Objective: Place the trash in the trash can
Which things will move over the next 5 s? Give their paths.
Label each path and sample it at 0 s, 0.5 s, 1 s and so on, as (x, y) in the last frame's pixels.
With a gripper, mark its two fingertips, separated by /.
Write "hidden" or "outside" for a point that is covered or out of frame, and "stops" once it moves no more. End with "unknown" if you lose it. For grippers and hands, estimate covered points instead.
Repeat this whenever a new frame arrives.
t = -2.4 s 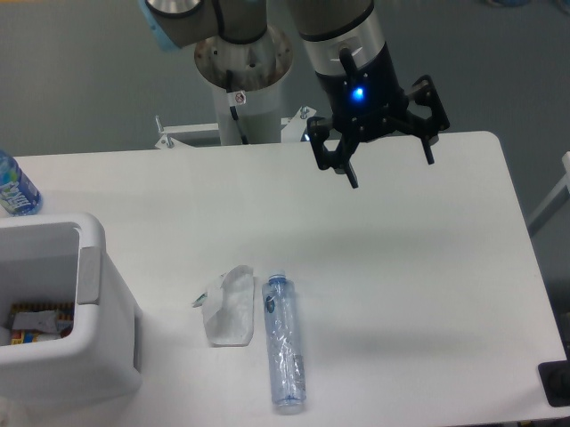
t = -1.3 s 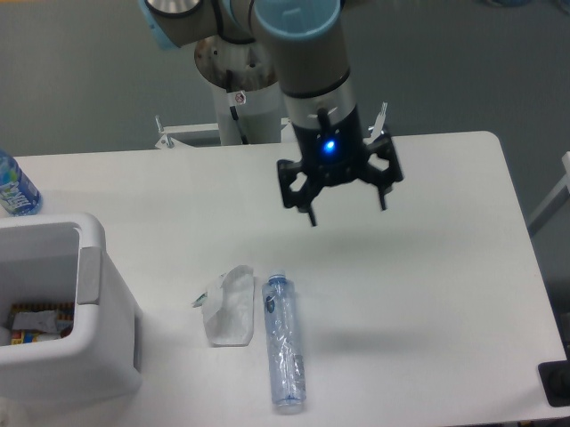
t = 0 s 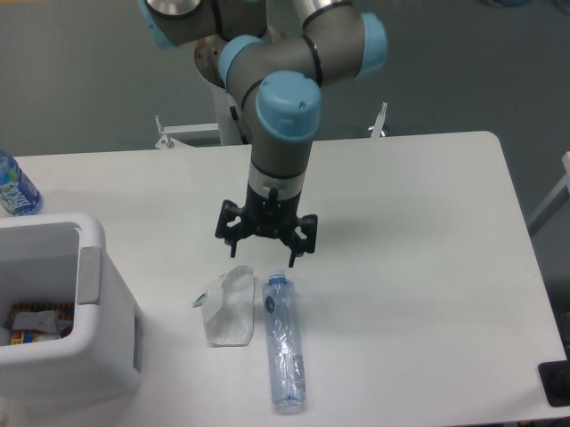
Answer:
crumpled white plastic wrapper: (228, 308) (228, 308) (228, 308) (230, 306) (235, 302) (223, 302) (169, 296) (79, 291) (65, 310) (53, 325) (52, 325)
gripper: (289, 262)/(236, 253) (267, 299)/(217, 287) (242, 316)/(195, 302) (217, 311)/(217, 311) (215, 304)/(215, 304) (218, 293)/(218, 293) (209, 290)/(209, 290) (17, 262)/(17, 262) (4, 272)/outside (38, 271)/outside (241, 289)/(165, 294)

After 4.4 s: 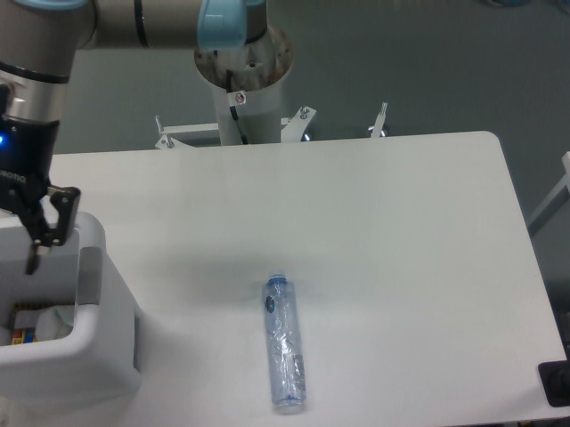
gripper: (30, 269)/outside (191, 287)/(114, 287) (357, 300)/(295, 317) (378, 326)/(319, 335) (364, 351)/(310, 356) (326, 379)/(274, 381) (316, 389)/(264, 390) (312, 391)/(261, 392) (316, 389)/(265, 390) (315, 390)/(273, 392) (315, 389)/(273, 391)

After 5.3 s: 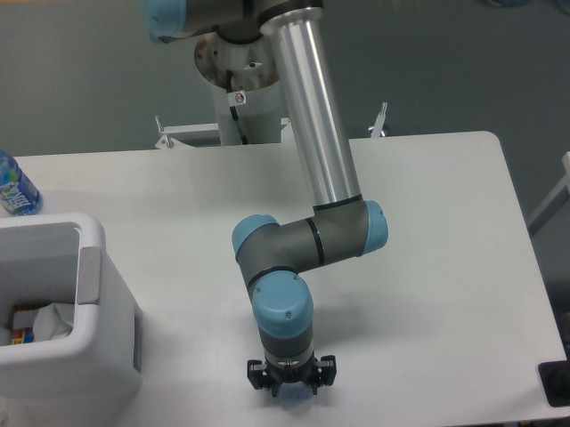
clear empty plastic bottle: (288, 343) (289, 342) (294, 339) (302, 339) (291, 335) (206, 310) (107, 282) (55, 274) (32, 278) (37, 299) (53, 307)
gripper: (317, 389)/(275, 391) (314, 390)/(281, 392) (317, 393)/(284, 395) (331, 389)/(298, 392) (346, 392)/(303, 403) (248, 364)/(196, 370) (134, 329)/(78, 329) (30, 320)/outside outside (3, 381)/outside (40, 345)/outside

